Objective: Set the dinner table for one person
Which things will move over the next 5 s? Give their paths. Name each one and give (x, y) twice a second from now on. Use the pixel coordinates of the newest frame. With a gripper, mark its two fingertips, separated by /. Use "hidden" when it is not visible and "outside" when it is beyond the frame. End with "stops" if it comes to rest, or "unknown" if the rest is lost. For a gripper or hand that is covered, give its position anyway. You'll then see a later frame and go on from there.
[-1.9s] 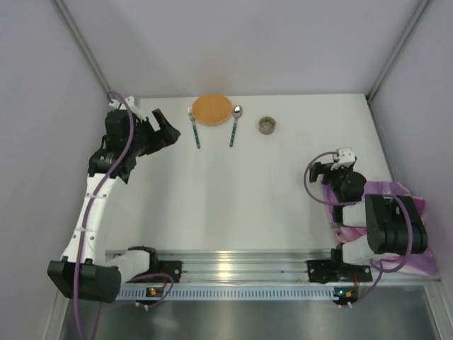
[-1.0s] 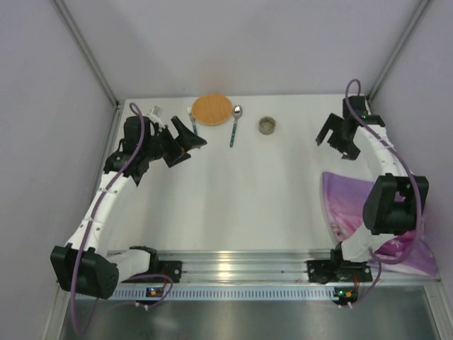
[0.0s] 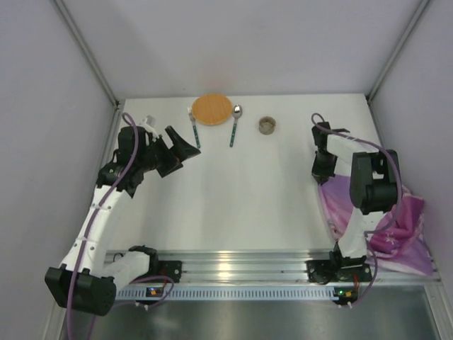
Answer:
purple printed placemat: (375, 225) (311, 206) (285, 199) (285, 199) (285, 199) (255, 205) (244, 205) stops
small beige cup: (267, 125) (267, 125) (267, 125) (267, 125) (267, 125) (267, 125) (267, 125) (267, 125) (272, 127) (290, 137) (294, 158)
robot's left gripper: (183, 164)/(199, 151) (152, 161)/(173, 145) (186, 173)/(208, 164) (207, 187)/(228, 184) (224, 190)/(225, 190) (194, 199)/(194, 199) (168, 198)/(191, 192) (161, 191)/(185, 179) (156, 200)/(180, 187) (180, 144)/(203, 135) (205, 133)/(225, 129)
robot's right gripper: (320, 184)/(320, 184) (224, 207)/(234, 203) (241, 188)/(266, 180) (276, 184)/(303, 182) (280, 188)/(308, 186) (273, 187)/(300, 184) (272, 126)/(297, 129) (272, 125)/(291, 130) (280, 130)/(281, 130) (297, 138)/(298, 138) (306, 176)/(307, 176)

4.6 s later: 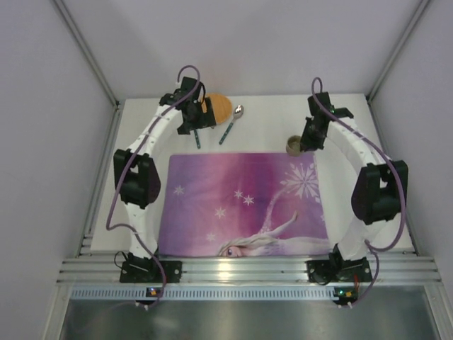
green-handled spoon: (231, 125) (231, 125) (231, 125) (231, 126) (231, 128) (222, 133) (242, 192) (286, 203) (291, 207) stops
small beige cup: (294, 145) (294, 163) (294, 178) (294, 178) (294, 178) (294, 178) (295, 178) (299, 177) stops
robot's left gripper: (190, 133)/(212, 127) (208, 135)/(228, 130) (220, 130)/(237, 127) (225, 132)/(231, 132) (229, 135)/(230, 135) (210, 138)/(210, 138) (246, 198)/(246, 198) (290, 213)/(291, 213) (278, 216)/(301, 212) (204, 140)/(226, 131) (184, 136)/(202, 132)
robot's right gripper: (304, 150)/(304, 150) (305, 179)/(306, 180) (296, 177)/(310, 182) (299, 176)/(313, 181) (298, 178)/(317, 184) (297, 172)/(319, 179) (296, 166)/(319, 176) (297, 174)/(320, 184) (297, 175)/(321, 185) (299, 176)/(323, 186) (304, 178)/(328, 190)

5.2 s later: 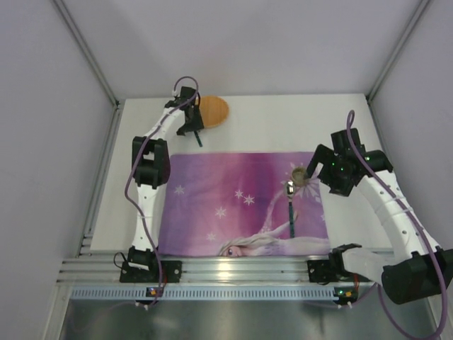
round orange woven plate: (208, 112) (209, 112) (211, 113) (211, 113) (210, 113) (210, 113) (218, 132) (234, 166) (249, 199) (244, 213) (241, 217)
green-handled fork: (194, 127) (190, 128) (187, 155) (191, 192) (192, 206) (192, 214) (192, 217) (192, 218) stops
robot's left gripper: (185, 135)/(199, 131) (190, 132)/(191, 132) (181, 145)/(182, 145) (196, 202)/(197, 202) (189, 219)/(190, 219) (186, 222)/(195, 221) (176, 211)/(200, 207) (176, 177)/(201, 173) (180, 166)/(204, 163) (184, 164)/(208, 161) (178, 158)/(201, 154)
robot's right gripper: (306, 177)/(331, 190) (296, 158)/(320, 169) (239, 103)/(253, 116) (210, 118)/(221, 131) (218, 114)/(226, 124) (223, 119)/(224, 119) (231, 122)/(232, 123) (262, 168)/(262, 169) (269, 198)/(269, 199) (259, 211)/(260, 211) (258, 172)/(277, 172)

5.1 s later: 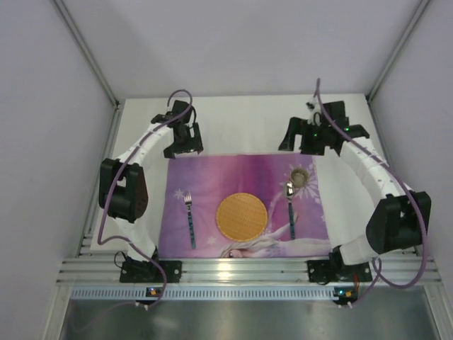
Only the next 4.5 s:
purple printed placemat: (243, 206) (243, 206) (245, 206) (248, 192) (245, 177) stops
round orange woven plate: (241, 217) (241, 217) (241, 217) (245, 201) (242, 185) stops
green-handled fork: (190, 220) (190, 220) (190, 219) (195, 205) (193, 187) stops
green-handled spoon: (291, 210) (291, 210) (291, 210) (292, 193) (288, 177) stops
small beige cup: (299, 177) (299, 177) (299, 177) (299, 162) (297, 149) stops
robot's left gripper: (175, 157)/(197, 153) (171, 170)/(188, 163) (181, 166)/(182, 165) (183, 155)/(183, 155) (181, 140)/(181, 140) (164, 147)/(183, 136) (145, 163)/(165, 155) (156, 171)/(175, 170) (151, 166)/(173, 164) (151, 165)/(172, 163)
robot's right gripper: (281, 149)/(302, 152) (313, 151)/(330, 162) (306, 157)/(307, 158) (307, 141)/(307, 141) (307, 135)/(307, 135) (305, 119)/(322, 130) (309, 132)/(331, 142) (316, 168)/(340, 175) (315, 171)/(338, 178) (303, 180)/(325, 182)

